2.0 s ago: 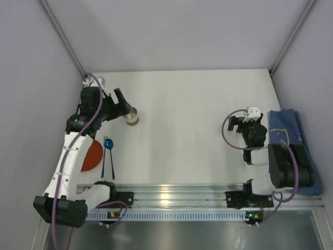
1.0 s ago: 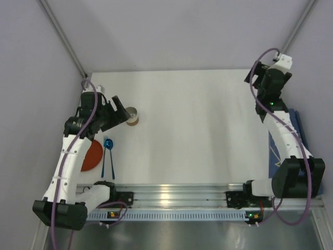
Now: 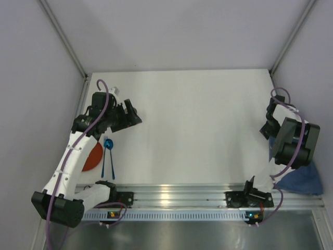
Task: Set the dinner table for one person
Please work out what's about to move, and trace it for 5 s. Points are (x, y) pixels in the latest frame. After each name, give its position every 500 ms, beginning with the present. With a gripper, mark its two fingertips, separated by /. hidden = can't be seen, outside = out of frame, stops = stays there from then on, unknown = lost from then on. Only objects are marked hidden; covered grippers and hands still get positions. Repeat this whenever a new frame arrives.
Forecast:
blue fish-print placemat: (293, 151) (293, 151) (286, 150) (252, 141) (223, 136) (211, 134) stops
metal cup: (131, 116) (131, 116) (131, 116) (131, 116) (131, 116) (131, 116) (131, 116) (131, 116) (131, 116) (130, 115) (138, 110)
robot's left gripper: (128, 126)/(141, 121) (125, 127)/(139, 123) (123, 129)/(136, 124) (114, 131)/(128, 125) (104, 138)/(119, 131) (99, 144)/(114, 136) (108, 136)/(125, 128) (113, 122)/(130, 115) (113, 116)/(127, 110) (120, 118)/(125, 116) (127, 110)/(128, 110)
robot's right gripper: (269, 139)/(285, 148) (275, 143)/(285, 150) (274, 145)/(274, 145) (219, 125)/(220, 125) (179, 124)/(179, 124) (153, 121)/(169, 124) (188, 123)/(204, 127) (207, 134)/(225, 138) (212, 134)/(229, 137) (210, 133)/(227, 136) (187, 107)/(203, 109)

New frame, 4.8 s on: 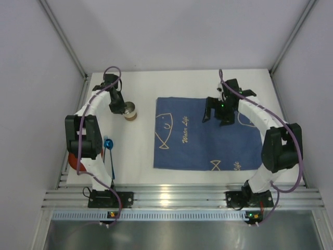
metal cup: (130, 111) (156, 107) (170, 110) (204, 107) (226, 105) (235, 103) (238, 102) hidden hidden hidden hidden
red plate: (86, 155) (86, 155) (86, 155) (86, 155) (86, 155) (86, 155) (86, 155) (86, 155) (86, 155) (84, 154) (100, 138)
robot's left gripper: (123, 113)/(124, 113) (151, 107)/(151, 107) (164, 108)/(164, 108) (157, 100)/(175, 99) (123, 114)/(140, 107) (108, 127)/(124, 118) (92, 134)/(107, 122) (86, 142)/(99, 131) (89, 143)/(98, 136) (95, 144)/(96, 144) (94, 128)/(94, 128)
robot's right gripper: (203, 122)/(219, 125) (162, 102)/(176, 103) (171, 112)/(176, 112) (196, 115)/(197, 115) (236, 105)/(237, 106) (239, 104)/(249, 107) (240, 94)/(257, 100) (218, 114)/(236, 118) (219, 119)/(237, 123) (218, 117)/(236, 120) (214, 116)/(231, 119)

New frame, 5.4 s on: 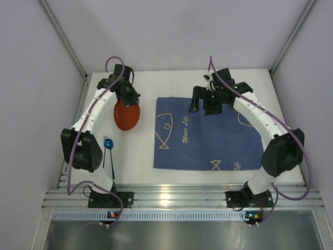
red plate: (127, 114) (161, 107) (168, 106) (180, 115) (194, 125) (204, 132) stops
blue spoon: (111, 157) hidden hidden (111, 157) (111, 157) (111, 157) (111, 157) (114, 156) (117, 155) (135, 133) (167, 111)
robot's left gripper: (137, 102)/(137, 102) (181, 96)/(181, 96) (183, 98)/(183, 98) (168, 101)/(182, 92) (109, 117)/(124, 106) (96, 141)/(112, 130) (98, 151)/(111, 142) (108, 152)/(114, 148) (113, 149)/(113, 149) (120, 134)/(120, 134) (169, 98)/(169, 98)
robot's right gripper: (189, 112)/(204, 114) (177, 105)/(191, 109) (180, 106)/(182, 106) (189, 111)/(189, 111) (216, 131)/(217, 131) (216, 135)/(233, 138) (217, 129)/(235, 132) (219, 130)/(236, 133) (221, 130)/(239, 133) (209, 119)/(225, 122) (179, 120)/(191, 123)

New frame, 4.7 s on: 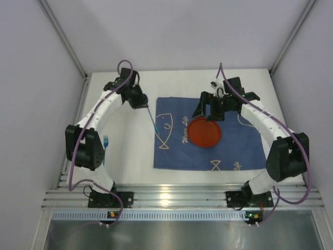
blue spoon: (151, 115) (180, 107) (186, 107) (212, 120) (228, 131) (235, 139) stops
blue fork: (104, 156) hidden hidden (104, 156) (104, 156) (104, 156) (104, 156) (105, 156) (114, 154) (117, 138) (161, 119)
robot's left gripper: (146, 106)/(146, 106) (178, 99)/(178, 99) (177, 102)/(184, 99) (130, 119)/(143, 110) (113, 129)/(125, 120) (104, 134)/(116, 124) (100, 145)/(112, 136) (102, 156)/(112, 148) (109, 149)/(110, 149) (112, 135)/(112, 135) (162, 113)/(162, 113)
robot's right gripper: (192, 117)/(205, 120) (178, 119)/(186, 122) (184, 120)/(185, 120) (215, 132)/(215, 132) (229, 144)/(229, 144) (233, 148)/(241, 149) (233, 141)/(247, 144) (231, 140)/(246, 143) (231, 140)/(246, 143) (231, 138)/(246, 142) (231, 132)/(249, 136)

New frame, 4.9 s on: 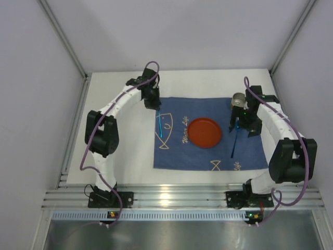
blue fish-print placemat: (209, 134) (209, 134) (209, 134) (209, 134) (209, 134) (201, 133) (188, 132) (182, 131) stops
metal cup: (238, 102) (238, 102) (238, 102) (238, 102) (238, 102) (231, 101) (218, 100) (212, 99) stops
red plate: (204, 132) (204, 132) (204, 132) (204, 132) (204, 132) (196, 131) (183, 131) (177, 130) stops
blue spoon: (235, 139) (235, 139) (235, 139) (235, 139) (235, 139) (228, 138) (215, 136) (209, 135) stops
blue fork: (159, 117) (172, 131) (172, 131) (172, 131) (172, 131) (164, 130) (151, 130) (145, 130) stops
robot's left gripper: (158, 109)/(158, 109) (169, 122)/(174, 122) (150, 115)/(158, 114) (152, 119)/(158, 119) (157, 119)/(157, 119) (147, 118)/(147, 118) (135, 118)/(135, 118) (111, 121)/(127, 117) (103, 136)/(116, 133) (111, 125)/(123, 124) (109, 123)/(126, 121)
robot's right gripper: (231, 132)/(248, 136) (232, 134)/(249, 139) (232, 134)/(250, 139) (233, 133)/(251, 138) (233, 133)/(251, 138) (233, 133)/(251, 137) (233, 132)/(251, 136) (225, 120)/(243, 125) (221, 106)/(238, 109) (214, 112)/(230, 112) (220, 128)/(238, 128)

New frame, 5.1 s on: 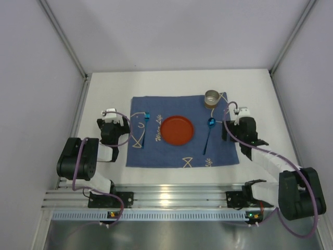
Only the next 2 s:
robot's right gripper: (223, 133)/(241, 132) (232, 119)/(250, 119) stops

